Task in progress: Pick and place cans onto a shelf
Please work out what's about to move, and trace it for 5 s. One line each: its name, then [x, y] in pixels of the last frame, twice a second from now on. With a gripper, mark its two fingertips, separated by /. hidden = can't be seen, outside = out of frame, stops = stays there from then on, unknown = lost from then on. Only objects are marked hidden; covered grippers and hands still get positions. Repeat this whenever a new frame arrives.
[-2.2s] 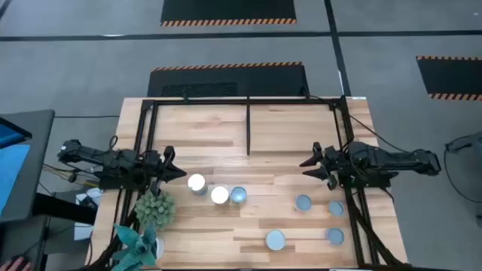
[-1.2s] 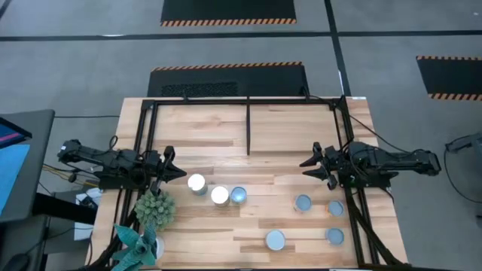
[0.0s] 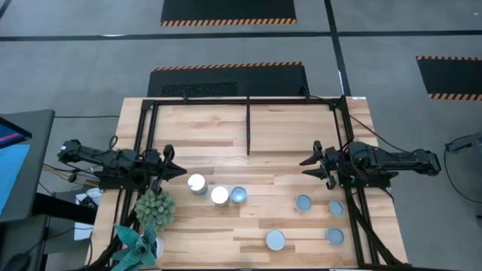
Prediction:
robot's left gripper: [187, 172]/[187, 172] [187, 161]/[187, 161] [182, 157]/[182, 157] [204, 159]/[204, 159] [209, 168]/[209, 168] [208, 171]/[207, 173] [198, 169]/[198, 177] [194, 171]/[194, 178] [192, 172]/[193, 179] [192, 175]/[192, 181] [193, 178]/[193, 180]
robot's right gripper: [302, 173]/[300, 165] [307, 166]/[304, 157] [326, 161]/[321, 151] [312, 161]/[307, 150] [301, 164]/[298, 154] [297, 165]/[293, 156] [292, 168]/[288, 159] stops

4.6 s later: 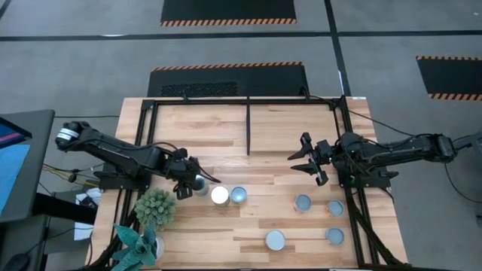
can with teal label: [199, 185] [201, 185] [209, 179] [226, 162] [249, 159] [264, 148] [264, 132] [264, 131] [266, 139] stops
robot's left gripper: [192, 176]/[193, 182] [193, 179]/[193, 180] [207, 170]/[207, 170] [222, 152]/[222, 152] [247, 150]/[247, 150] [266, 137]/[266, 137] [263, 123]/[263, 123] [262, 122]/[262, 122] [264, 130]/[264, 130] stops
robot's right gripper: [292, 168]/[288, 159] [292, 168]/[288, 159] [292, 167]/[289, 158] [295, 165]/[291, 156] [298, 164]/[294, 155] [314, 177]/[306, 168] [320, 182]/[311, 174] stops

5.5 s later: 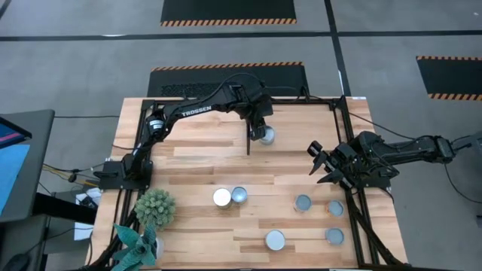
can with teal label: [266, 135] hidden hidden [264, 130] [264, 127] hidden hidden hidden hidden hidden [264, 115]
robot's left gripper: [264, 126]/[264, 126] [266, 123]/[267, 126] [271, 141]/[271, 141] [268, 135]/[268, 135] [269, 128]/[269, 128] [266, 123]/[266, 123] [278, 126]/[278, 126] [277, 125]/[277, 125] [272, 124]/[272, 124] [269, 122]/[269, 122] [257, 124]/[257, 124]
robot's right gripper: [320, 182]/[311, 174] [319, 182]/[311, 174] [319, 183]/[310, 175] [318, 187]/[309, 179] [319, 189]/[310, 181] [319, 189]/[310, 181] [319, 189]/[310, 181] [318, 189]/[310, 181] [318, 189]/[309, 181] [318, 189]/[309, 181] [307, 178]/[301, 168]

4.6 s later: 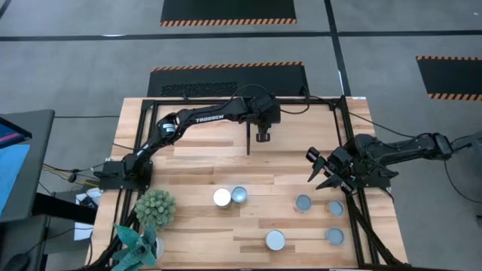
robot's left gripper: [271, 123]/[271, 123] [246, 126]/[246, 126] [216, 132]/[216, 132] [217, 127]/[217, 127] stops
robot's right gripper: [318, 189]/[309, 181] [297, 161]/[295, 151] [280, 111]/[284, 104] [283, 107]/[285, 104] [274, 111]/[275, 111] [271, 113]/[272, 112] [272, 109]/[273, 108] [274, 109]/[275, 108] [276, 111]/[276, 110] [281, 99]/[281, 99] [277, 111]/[278, 111]

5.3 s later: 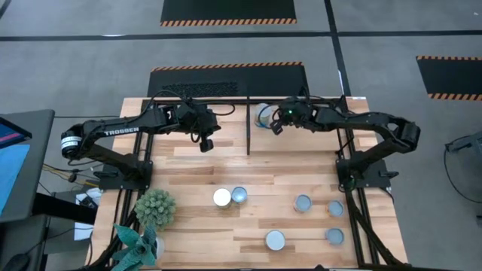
can with green label: [222, 199] [222, 199] [222, 199] [222, 199] [227, 197] [236, 195] [250, 190] [276, 178] stops
short silver can: [239, 196] [239, 196] [239, 196] [239, 196] [243, 194] [251, 191] [257, 188] hidden [292, 177] stops
can with orange label: [275, 240] [275, 240] [275, 240] [275, 240] [275, 240] [275, 240] [275, 240] [275, 240] [275, 240] [273, 239] [262, 227]
robot's left gripper: [220, 128]/[220, 128] [220, 128]/[220, 128] [220, 128]/[220, 128] [223, 143]/[223, 143] [215, 174]/[215, 176] [206, 202]/[206, 202] [242, 191]/[242, 191] [229, 203]/[229, 203] [237, 205]/[237, 205] [243, 210]/[243, 210] [242, 211]/[242, 211]
robot's right gripper: [277, 113]/[277, 113] [272, 114]/[273, 113] [268, 116]/[268, 115] [273, 155]/[273, 154] [279, 181]/[279, 180] [279, 182]/[279, 181] [279, 181]/[279, 180] [286, 196]/[286, 195] [298, 237]/[297, 236] [285, 266]/[285, 265] [265, 236]/[265, 236]

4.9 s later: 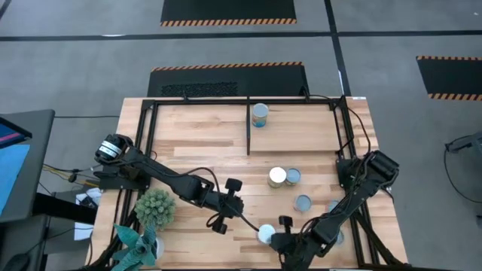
can with orange label: [266, 234] [249, 199] [249, 198] [257, 184] [261, 177] [261, 177] [261, 177] [261, 177] [261, 178] [256, 178] [255, 180]
robot's left gripper: [242, 211]/[242, 211] [235, 218]/[235, 218] [242, 207]/[242, 207] [252, 185]/[252, 185] [232, 179]/[232, 179] [219, 169]/[219, 169] [222, 168]/[222, 168] [221, 169]/[221, 169] [219, 174]/[219, 174] stops
robot's right gripper: [270, 246]/[270, 245] [260, 221]/[260, 220] [282, 207]/[283, 206] [287, 189]/[287, 188] [291, 152]/[292, 151] [286, 147]/[286, 146] [268, 161]/[268, 160] [263, 170]/[262, 166] [261, 171]/[260, 161] [259, 172]/[259, 164] [260, 171]/[260, 167]

